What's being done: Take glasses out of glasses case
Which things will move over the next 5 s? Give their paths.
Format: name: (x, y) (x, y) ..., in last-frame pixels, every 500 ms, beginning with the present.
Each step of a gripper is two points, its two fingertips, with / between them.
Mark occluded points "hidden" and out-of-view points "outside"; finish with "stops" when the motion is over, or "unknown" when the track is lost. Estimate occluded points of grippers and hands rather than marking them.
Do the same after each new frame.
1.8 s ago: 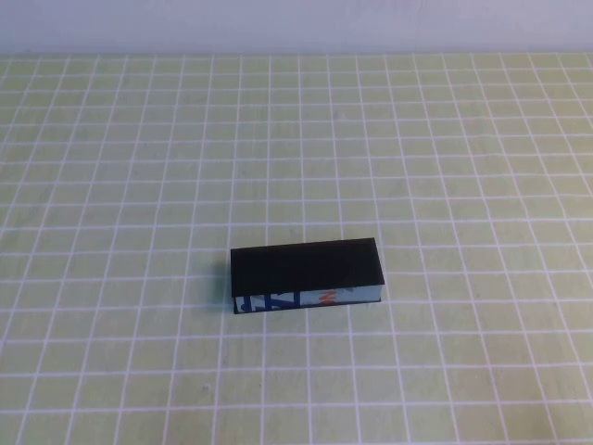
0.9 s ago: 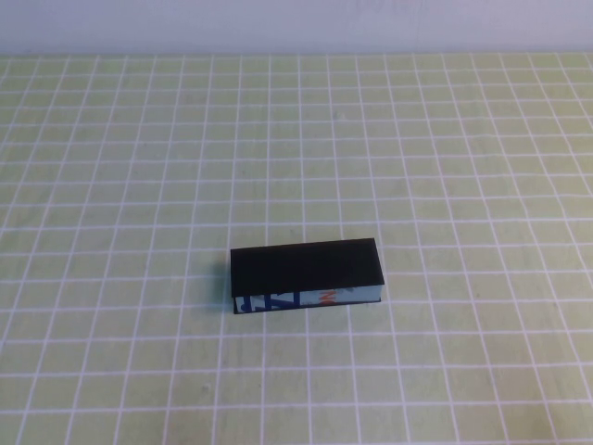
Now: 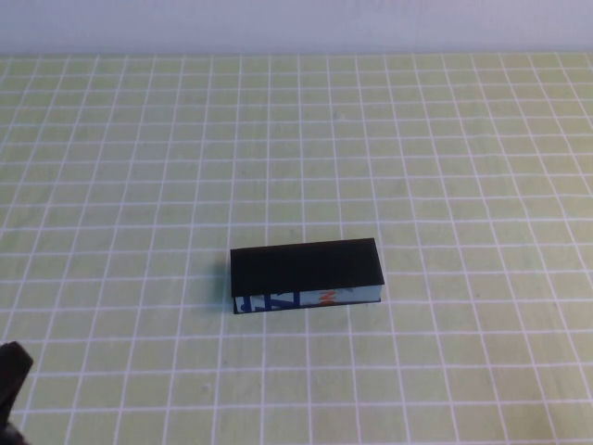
robot's left gripper: (16, 360)/(16, 360) (116, 226)/(116, 226) (180, 159)/(180, 159) (252, 169)/(252, 169) (266, 219)/(266, 219) (270, 241)/(270, 241) (269, 246)/(269, 246) stops
robot's right gripper: outside outside outside outside outside outside outside (506, 234)/(506, 234) (354, 295)/(354, 292) (329, 295)/(329, 260) (309, 304)/(307, 271)

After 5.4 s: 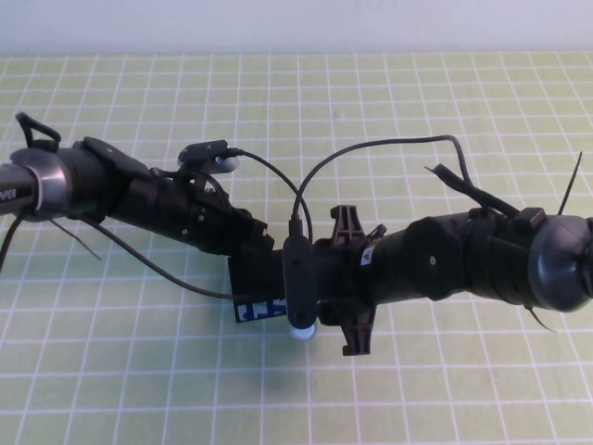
robot's left gripper: (270, 248)/(270, 248) (270, 248)/(270, 248) (270, 247)/(270, 247) (217, 161)/(217, 161) (241, 286)/(241, 286) (264, 280)/(264, 280) (257, 279)/(257, 279) (255, 259)/(255, 259) (247, 263)/(247, 263) stops
robot's right gripper: (311, 305)/(309, 273) (310, 295)/(308, 271) (308, 276)/(308, 272) (304, 254)/(304, 253) (301, 245)/(301, 244) (300, 244)/(300, 243) (299, 244)/(300, 243) (299, 244)/(299, 243) (299, 244)/(299, 243) (279, 230)/(290, 206) (305, 306)/(305, 306)

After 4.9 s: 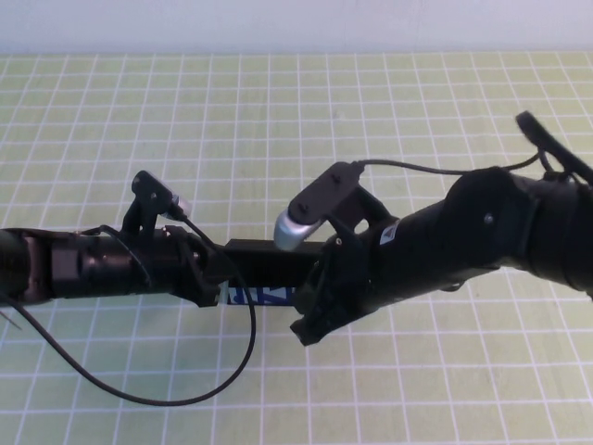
black glasses case with blue printed side: (301, 273) (301, 271) (302, 248) (302, 260) (301, 265) (299, 261) (299, 261) (299, 261) (299, 261) (300, 258) (300, 256)
black-framed glasses: hidden hidden (306, 273) (305, 274) (301, 280) (296, 287) (296, 287) (296, 287) (296, 287) (297, 284) (297, 282)
robot's left gripper: (248, 263)/(248, 263) (249, 263)/(249, 263) (249, 263)/(249, 263) (249, 263)/(249, 263) (249, 265)/(249, 265) (258, 264)/(258, 264) (239, 236)/(239, 236) (229, 236)/(229, 236) stops
robot's right gripper: (297, 300)/(297, 300) (302, 246)/(302, 246) (315, 202)/(315, 202) (312, 227)/(312, 227) (310, 236)/(310, 236) (304, 238)/(304, 238) (286, 281)/(293, 266) (288, 302)/(296, 279) (288, 302)/(296, 280) (289, 298)/(297, 276) (288, 273)/(297, 251)

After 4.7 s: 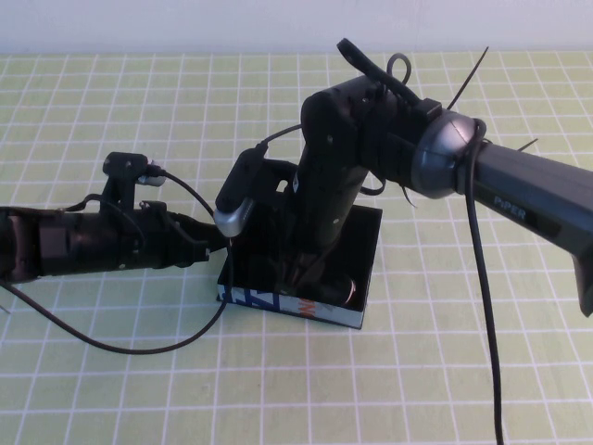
black-framed glasses: (297, 282) (297, 282) (297, 282) (297, 282) (297, 282) (295, 277) (297, 266) (294, 245) (322, 180) (383, 139) (405, 197)
robot's left gripper: (229, 236)/(229, 236) (229, 238)/(229, 238) (229, 238)/(229, 238) (229, 238)/(229, 238) (229, 238)/(229, 238) (229, 238)/(229, 238) (231, 238)/(231, 238) (204, 213)/(204, 213) (170, 191)/(170, 191) (170, 190)/(170, 190) (205, 202)/(205, 202)
robot's right gripper: (285, 281)/(295, 258) (292, 275)/(300, 253) (289, 274)/(298, 252) (290, 277)/(298, 255) (290, 293)/(300, 266) (293, 281)/(295, 276) (297, 272)/(298, 270) (286, 247)/(287, 246) (281, 187)/(282, 186) (445, 133)/(447, 133) (446, 221)/(447, 221)

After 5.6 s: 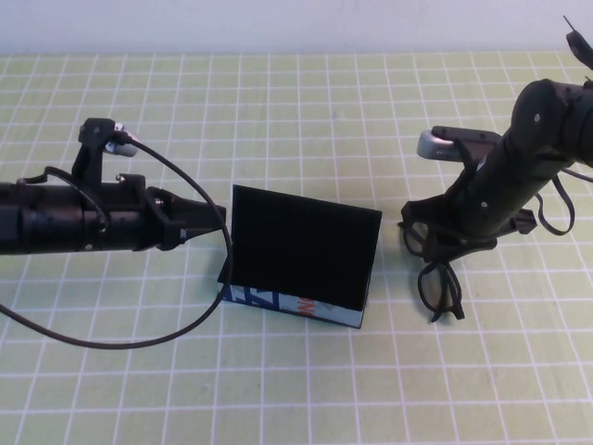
robot's left gripper: (223, 217)/(223, 217) (219, 195)/(219, 195) (139, 97)/(139, 97) outside outside outside outside outside outside outside outside
robot's right gripper: (425, 255)/(439, 256) (464, 228)/(481, 227) outside outside outside outside outside outside outside stops

